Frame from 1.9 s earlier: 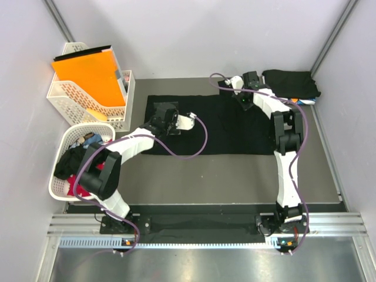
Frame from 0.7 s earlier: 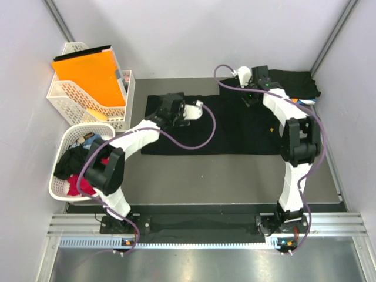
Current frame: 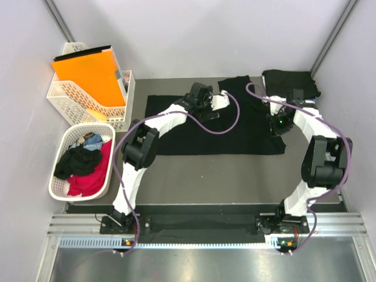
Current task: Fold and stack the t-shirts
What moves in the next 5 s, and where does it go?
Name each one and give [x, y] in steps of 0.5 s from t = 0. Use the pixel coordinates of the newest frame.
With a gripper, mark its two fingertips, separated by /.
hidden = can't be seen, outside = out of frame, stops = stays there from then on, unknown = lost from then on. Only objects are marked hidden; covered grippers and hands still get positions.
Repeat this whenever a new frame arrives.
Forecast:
robot's left gripper: [203, 96]/[209, 114] [214, 97]/[221, 114] [220, 114]/[221, 114] [224, 114]/[224, 114] [228, 115]/[228, 115] [225, 116]/[225, 116] [220, 112]/[220, 112] [218, 112]/[218, 112] [215, 108]/[216, 112] [193, 89]/[197, 100] [171, 124]/[171, 141]
robot's right gripper: [272, 134]/[272, 134] [272, 145]/[272, 145] [270, 149]/[270, 149] [269, 151]/[269, 151] [270, 150]/[270, 150] [270, 146]/[270, 146] [270, 149]/[270, 149] [271, 149]/[271, 149] [269, 149]/[271, 148] [260, 137]/[265, 132] [273, 154]/[276, 144]

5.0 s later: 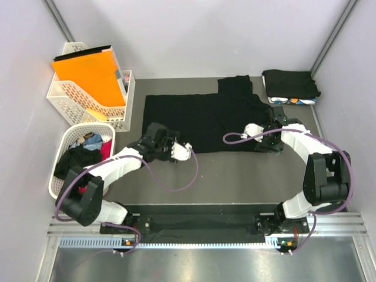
black t-shirt: [213, 120] [213, 120] [213, 120] [213, 120] [213, 120] [213, 123] [214, 134] [210, 146] [208, 153] [206, 159] [206, 159]
robot's left gripper: [169, 134]/[168, 151] [162, 145]/[159, 162] [155, 139]/[155, 155] [153, 138]/[153, 154] [152, 147]/[152, 152] [148, 152]/[148, 152] [145, 162]/[145, 162] [138, 178]/[138, 178] [135, 187]/[135, 187] [137, 175]/[126, 190] [139, 140]/[138, 156]
robot's right gripper: [273, 152]/[276, 142] [274, 148]/[276, 138] [273, 146]/[276, 135] [268, 156]/[271, 143] [268, 147]/[270, 138] [269, 149]/[269, 149] [273, 164]/[273, 164] [270, 175]/[270, 175] [271, 186]/[271, 186] [274, 194]/[269, 180] [255, 146]/[258, 132]

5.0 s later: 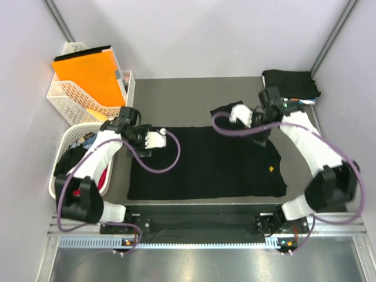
robot's left gripper: [139, 138]/[140, 154] [143, 116]/[147, 129] [145, 121]/[146, 133] [142, 111]/[142, 123] [136, 109]/[135, 121] [137, 112]/[136, 122] [137, 114]/[135, 125] [139, 118]/[136, 129] [139, 118]/[136, 129] [141, 119]/[137, 129] [144, 119]/[141, 129]
robot's right gripper: [253, 141]/[256, 128] [242, 110]/[248, 101] [240, 102]/[249, 95] [236, 96]/[246, 89] [234, 101]/[244, 94] [242, 107]/[247, 103] [240, 100]/[247, 94] [237, 103]/[243, 98] [236, 105]/[242, 100] [239, 105]/[245, 101] [238, 107]/[243, 104]

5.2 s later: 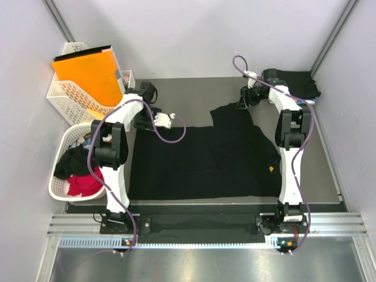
robot's left gripper: [144, 120]/[141, 130] [144, 130]/[141, 140] [142, 123]/[141, 133] [140, 121]/[139, 131] [141, 122]/[140, 132] [141, 130]/[140, 132] [141, 131]/[141, 131] [142, 131]/[142, 131] [143, 132]/[143, 132] [145, 133]/[145, 133] [146, 134]/[146, 134]

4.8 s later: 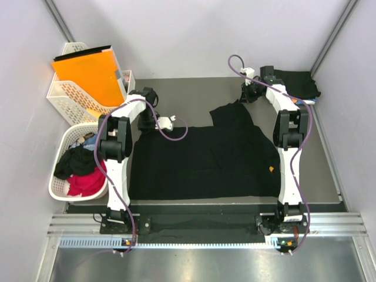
black t-shirt: [206, 159] [206, 159] [206, 159] [206, 158] [208, 157] [206, 154] [205, 149] [205, 148] [204, 148] [203, 149] [202, 151]
robot's left gripper: [145, 134]/[145, 134] [146, 135]/[146, 135] [148, 136]/[148, 136] [147, 136]/[147, 136] [144, 127]/[144, 127] [141, 120]/[141, 120] [139, 116]/[139, 116] [137, 115]/[137, 115] stops
robot's right gripper: [239, 101]/[239, 101] [239, 101]/[240, 101] [238, 104]/[240, 102] [240, 105]/[240, 105] [246, 97]/[246, 97] [249, 95]/[249, 95] [251, 87]/[251, 87] [249, 81]/[249, 81] [247, 96]/[247, 96] [251, 100]/[251, 100] [255, 122]/[255, 122]

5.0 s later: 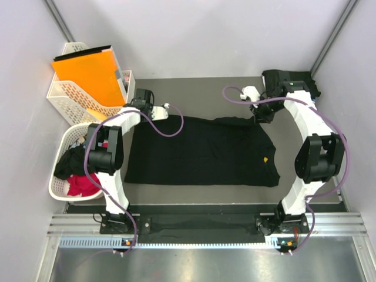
black t-shirt: [201, 152] [201, 154] [201, 155] [201, 157] [201, 158] [201, 159] stops
robot's left gripper: [135, 116]/[135, 116] [135, 118]/[135, 118] [134, 122]/[134, 122] [133, 127]/[133, 127] [132, 132]/[132, 132] [132, 133]/[132, 133] [131, 134]/[131, 134] [130, 133]/[130, 133] [130, 138]/[130, 138] [129, 152]/[129, 152] [129, 152]/[129, 152]
robot's right gripper: [255, 122]/[255, 122] [262, 131]/[262, 131] [267, 134]/[267, 134] [269, 137]/[269, 137] [269, 148]/[269, 148] [264, 156]/[264, 156] [263, 162]/[263, 162] [264, 164]/[264, 164] [266, 163]/[266, 163] stops

